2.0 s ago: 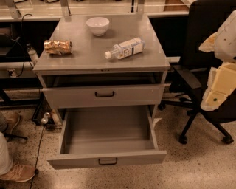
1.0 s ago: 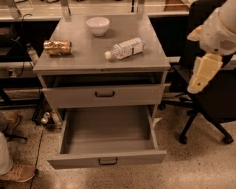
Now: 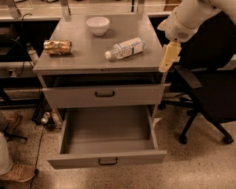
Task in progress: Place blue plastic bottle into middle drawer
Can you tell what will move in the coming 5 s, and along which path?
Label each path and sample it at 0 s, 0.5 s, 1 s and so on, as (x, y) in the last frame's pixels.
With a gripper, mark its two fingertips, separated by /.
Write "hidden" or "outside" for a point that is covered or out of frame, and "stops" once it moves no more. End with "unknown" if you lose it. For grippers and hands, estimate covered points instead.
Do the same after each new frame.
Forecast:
clear plastic bottle with blue label: (126, 49) (126, 49) (126, 49) (126, 49) (126, 49) (126, 49) (126, 49) (129, 48) (135, 47) (141, 45) (144, 48)
robot gripper with yellow fingers: (162, 71)/(158, 28) (161, 69)/(155, 27) (154, 64)/(145, 25) (147, 61)/(134, 25) (140, 61)/(125, 26) (138, 62)/(123, 31) (135, 62)/(122, 35) (134, 58)/(128, 41) (140, 56)/(135, 38) (146, 54)/(142, 36) (147, 57)/(144, 40)

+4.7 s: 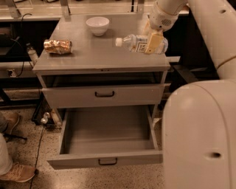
clear plastic bottle with blue label: (143, 44) (144, 51) (144, 57) (141, 70) (132, 93) (130, 103) (130, 109) (127, 118) (121, 125) (118, 128) (118, 130)
robot gripper with yellow fingers: (148, 53)/(144, 35) (147, 60)/(144, 42) (146, 67)/(144, 49) (143, 79)/(141, 62) (134, 103)/(133, 87) (133, 112)/(131, 96) (131, 118)/(130, 103) (128, 126)/(128, 112) (121, 133)/(123, 120) (117, 136)/(119, 124) (117, 138)/(119, 126)

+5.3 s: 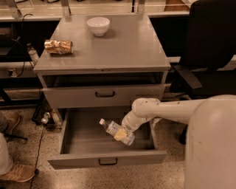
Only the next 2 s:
clear plastic bottle with blue label: (118, 132) (119, 134) (121, 135) (120, 138) (121, 138)
robot gripper with yellow fingers: (116, 139)/(119, 128) (117, 140)/(121, 129) (118, 141)/(122, 131) (116, 144)/(122, 131) (121, 143)/(128, 131)

